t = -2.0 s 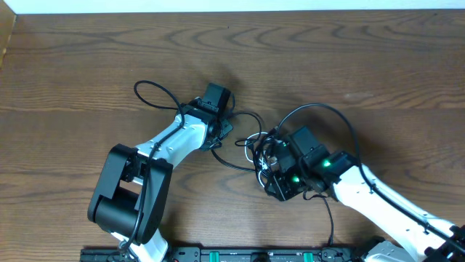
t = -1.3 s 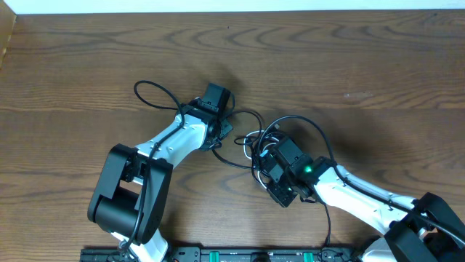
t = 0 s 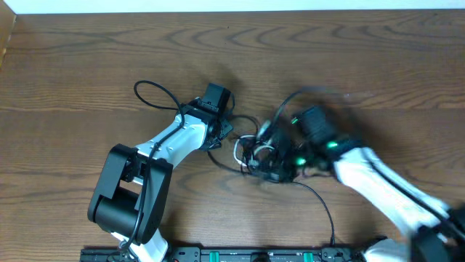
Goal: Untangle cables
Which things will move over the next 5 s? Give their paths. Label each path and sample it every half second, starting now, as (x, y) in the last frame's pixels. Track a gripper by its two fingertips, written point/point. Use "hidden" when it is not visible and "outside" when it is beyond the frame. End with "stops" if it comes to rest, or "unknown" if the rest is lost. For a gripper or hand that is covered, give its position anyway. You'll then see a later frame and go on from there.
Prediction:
black cable: (260, 159) (260, 159) (263, 150) (264, 143) (264, 137) (265, 134) (268, 134) (269, 139) (274, 157) (268, 154) (257, 154)
white cable: (251, 151) (249, 166) (254, 156) (262, 141) (267, 130) (270, 128) (271, 132) (270, 142) (267, 167) (262, 166) (254, 160)
robot's left gripper: (215, 135)/(217, 134) (214, 135)/(216, 134) (214, 135)/(216, 134) (209, 137)/(218, 131) (203, 140)/(223, 125) (235, 113)/(252, 105) (247, 119)/(262, 116) (255, 126)/(256, 126) (286, 137)/(287, 138) (300, 128)/(301, 129) (316, 118)/(316, 119)
robot's right gripper: (258, 166)/(258, 166) (263, 158)/(263, 158) (262, 142)/(262, 142) (274, 145)/(274, 145) (278, 141)/(278, 141) (303, 123)/(307, 122) (319, 126)/(326, 126) (319, 128)/(326, 128) (299, 135)/(304, 135) (287, 136)/(295, 133) (299, 132)/(306, 132)

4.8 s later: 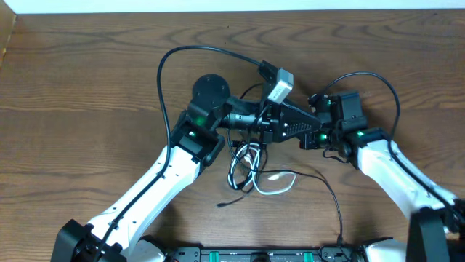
black cable: (257, 160) (256, 144) (259, 141) (283, 132) (282, 135) (288, 131) (285, 132) (283, 133) (282, 132) (276, 132) (271, 132)
white cable: (253, 170) (256, 144) (254, 138) (293, 119) (288, 116) (299, 114) (291, 118) (286, 121) (285, 121) (278, 119) (271, 117)
robot's left gripper: (320, 125)/(320, 126) (300, 73)/(300, 73) (293, 49)/(294, 49) (256, 68)/(257, 67) (213, 137)/(232, 129) (208, 145)/(233, 142) (252, 135)/(266, 137) (245, 130)/(260, 127) (246, 133)/(259, 130) (226, 123)/(227, 122) (233, 116)/(234, 115)
robot's right gripper: (298, 133)/(298, 133) (284, 134)/(294, 131) (251, 141)/(254, 141) (313, 117)/(313, 117) (302, 109)/(302, 109) (317, 114)/(317, 114) (303, 115)/(303, 115) (300, 117)/(300, 117) (296, 117)/(296, 117) (312, 118)/(312, 118) (325, 129)/(331, 130)

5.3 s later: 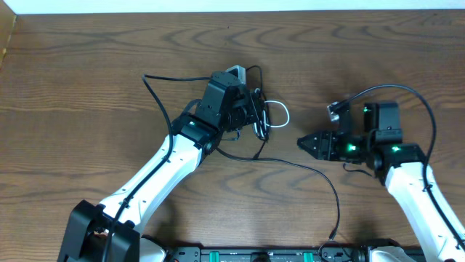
black cable: (267, 132) (270, 137) (271, 141) (269, 139) (267, 136) (265, 143) (263, 147) (263, 147) (264, 146) (264, 146) (269, 141)
white cable: (267, 116) (269, 124) (271, 130) (268, 127) (266, 124) (263, 130) (257, 137) (259, 141) (259, 143) (261, 143) (268, 137)
robot's left gripper: (262, 104)/(263, 104) (269, 105)/(270, 104) (264, 112)/(265, 111) (264, 113)/(265, 112) (268, 101)/(269, 100) (245, 128)/(246, 127) (232, 142)/(233, 141) (230, 166)/(245, 154) (234, 162)/(241, 157) (241, 158)/(244, 155) (248, 155)/(249, 155)
robot's right gripper: (299, 142)/(308, 143) (283, 146)/(292, 151) (279, 144)/(285, 150) (268, 142)/(273, 151) (263, 139)/(271, 156) (280, 136)/(304, 143) (274, 148)/(296, 145) (272, 150)/(291, 148) (275, 150)/(286, 147) (272, 144)/(280, 141) (281, 139)/(281, 139)

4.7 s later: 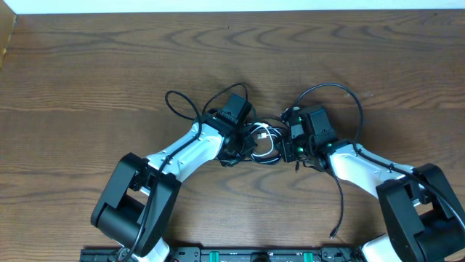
black cable: (266, 144) (271, 139) (272, 139) (272, 139) (272, 139) (272, 139) (272, 139) (271, 139) (268, 136) (271, 139) (276, 143)
white cable: (264, 141) (271, 134) (269, 136) (267, 137) (264, 136) (263, 136) (264, 136) (261, 136) (265, 130) (268, 133) (277, 141)
robot's left gripper: (247, 156)/(249, 155) (240, 155)/(249, 149) (236, 148)/(249, 144) (217, 121)/(251, 111) (276, 137)/(297, 147) (271, 142)/(293, 153) (280, 137)/(302, 151) (278, 146)/(292, 156) (284, 146)/(285, 147) (290, 136)/(291, 137) (295, 146)/(296, 147)
robot's right gripper: (276, 144)/(283, 143) (284, 132)/(284, 132) (295, 138)/(296, 138) (324, 137)/(339, 140) (365, 146)/(378, 155) (363, 146)/(376, 156) (363, 146)/(377, 156) (361, 150)/(376, 161) (358, 152)/(367, 158) (324, 146)/(330, 150) (302, 139)/(305, 144)

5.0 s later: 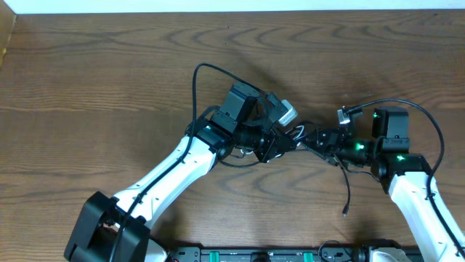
black cable: (276, 143) (276, 141) (278, 141) (269, 136) (269, 132) (282, 132) (286, 134) (285, 134) (281, 134) (278, 133) (278, 133)
white cable: (277, 141) (276, 138) (286, 148) (265, 136) (259, 130) (276, 132) (283, 135) (279, 135) (274, 134) stops
robot's left gripper: (295, 146)/(296, 147) (296, 145)/(297, 146) (287, 132)/(288, 133) (237, 106)/(239, 106) (264, 105)/(265, 106) (274, 114)/(274, 115) (277, 116)/(277, 117) (274, 112)/(275, 112) (271, 107)/(272, 107) (270, 103)/(271, 103) (270, 103)/(271, 103)
robot's right gripper: (302, 139)/(305, 144) (295, 138)/(298, 143) (308, 149)/(308, 149) (341, 150)/(352, 156) (308, 131)/(328, 137) (293, 132)/(300, 131) (308, 133)/(319, 136) (320, 123)/(332, 122) (285, 120)/(291, 123) (268, 121)/(273, 125) (261, 119)/(265, 124)

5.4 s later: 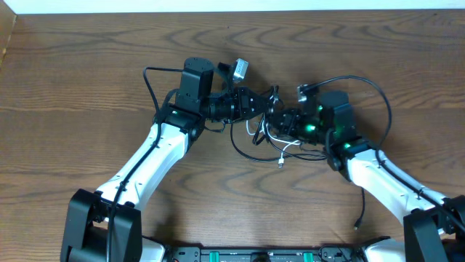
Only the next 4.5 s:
black cable: (278, 133) (289, 138) (290, 138) (291, 138) (291, 138) (286, 136) (278, 127) (279, 125) (285, 128) (286, 130)
white cable: (270, 134) (288, 137) (290, 139) (292, 141) (293, 142) (298, 144) (284, 126) (277, 114) (286, 118) (288, 124)
robot's left gripper: (271, 104)/(272, 104) (251, 108)/(267, 103) (257, 130)/(274, 137) (264, 136)/(278, 145) (270, 135)/(279, 141) (247, 118)/(248, 119) (234, 111)/(236, 111) (256, 104)/(257, 105) (269, 113)/(270, 113) (274, 117)/(275, 118)
robot's right gripper: (269, 117)/(269, 117) (286, 121)/(286, 121) (287, 122)/(287, 122) (288, 120)/(288, 120) (289, 123)/(289, 123) (322, 152)/(322, 152) (388, 158)/(388, 158) (330, 130)/(336, 132) (289, 116)/(296, 118) (283, 111)/(287, 113)

